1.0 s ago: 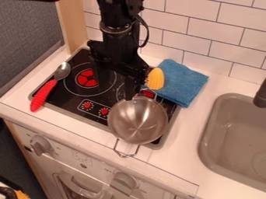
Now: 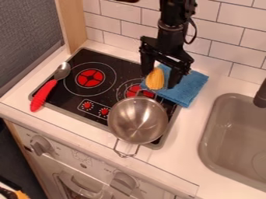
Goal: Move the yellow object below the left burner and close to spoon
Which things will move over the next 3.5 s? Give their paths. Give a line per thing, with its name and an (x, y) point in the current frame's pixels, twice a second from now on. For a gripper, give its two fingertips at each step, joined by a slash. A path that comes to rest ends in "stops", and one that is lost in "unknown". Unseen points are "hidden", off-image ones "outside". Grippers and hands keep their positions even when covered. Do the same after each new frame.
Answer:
yellow toy corn: (155, 79) (153, 78) (153, 79) (121, 81) (90, 84) (71, 90) (60, 97) (59, 97)
black robot gripper: (146, 75)/(171, 88) (143, 75)/(158, 82) (143, 76)/(156, 82) (111, 78)/(124, 84) (78, 81)/(92, 87) (58, 86)/(72, 92) (47, 92)/(62, 100) (44, 92)/(69, 100)

